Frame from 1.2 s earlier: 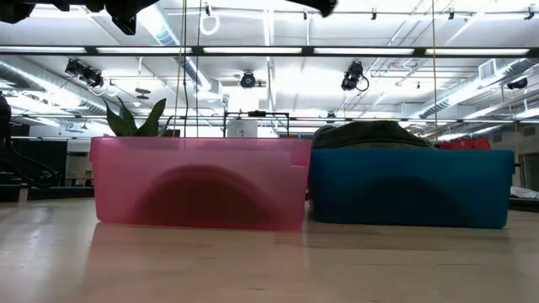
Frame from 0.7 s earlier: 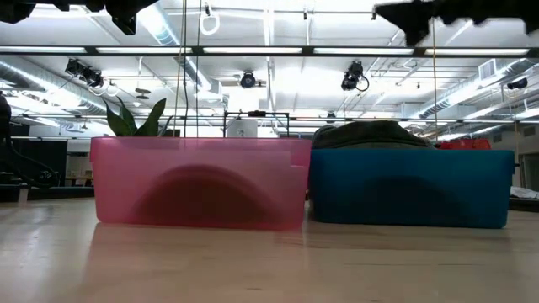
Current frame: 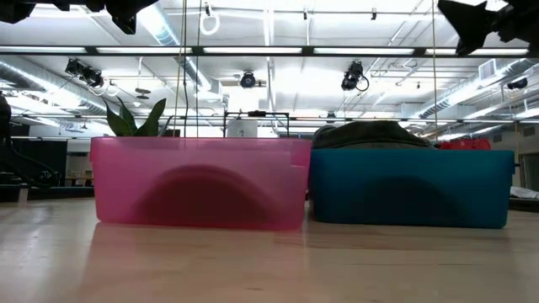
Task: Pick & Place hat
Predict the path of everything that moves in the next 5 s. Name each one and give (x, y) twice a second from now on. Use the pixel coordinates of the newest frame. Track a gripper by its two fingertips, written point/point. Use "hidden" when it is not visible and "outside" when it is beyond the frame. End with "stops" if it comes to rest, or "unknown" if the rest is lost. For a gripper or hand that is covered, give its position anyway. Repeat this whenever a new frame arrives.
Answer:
robot's left gripper: outside outside (159, 36)/(150, 22) (150, 57)/(139, 47) (107, 56)/(79, 43) (113, 53)/(87, 40) stops
robot's right gripper: outside/(435, 6) outside/(448, 12) (480, 1)/(443, 27) stops

